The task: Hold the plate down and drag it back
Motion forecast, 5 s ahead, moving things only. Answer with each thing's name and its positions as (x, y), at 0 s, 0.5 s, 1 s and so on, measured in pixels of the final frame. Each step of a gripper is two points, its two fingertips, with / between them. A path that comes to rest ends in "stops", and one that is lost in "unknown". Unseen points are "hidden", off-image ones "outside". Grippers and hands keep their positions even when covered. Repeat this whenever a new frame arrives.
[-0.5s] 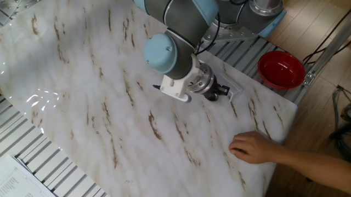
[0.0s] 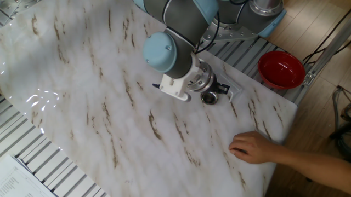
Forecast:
small round metal plate: (209, 97) (208, 98) (208, 98) (207, 99) (207, 102) (206, 104) (205, 105) (204, 107) (203, 108) (201, 108) (199, 108)
gripper: (220, 90)/(220, 90) (220, 91)/(219, 91) (219, 92)/(219, 92) (221, 92)/(220, 92) (218, 93)/(218, 93) (213, 98)/(212, 98) (202, 107)/(202, 107) (208, 100)/(207, 100) (213, 100)/(213, 100) (212, 102)/(211, 102) (199, 109)/(199, 109)

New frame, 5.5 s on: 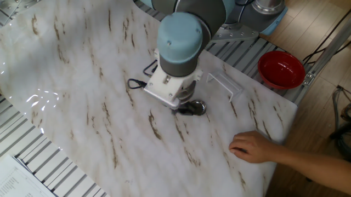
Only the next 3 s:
gripper: (178, 112)/(177, 111) (166, 127)/(166, 126) (173, 116)/(172, 116) (184, 107)/(183, 107) (182, 124)/(181, 124) (187, 103)/(186, 103) (181, 90)/(180, 89)

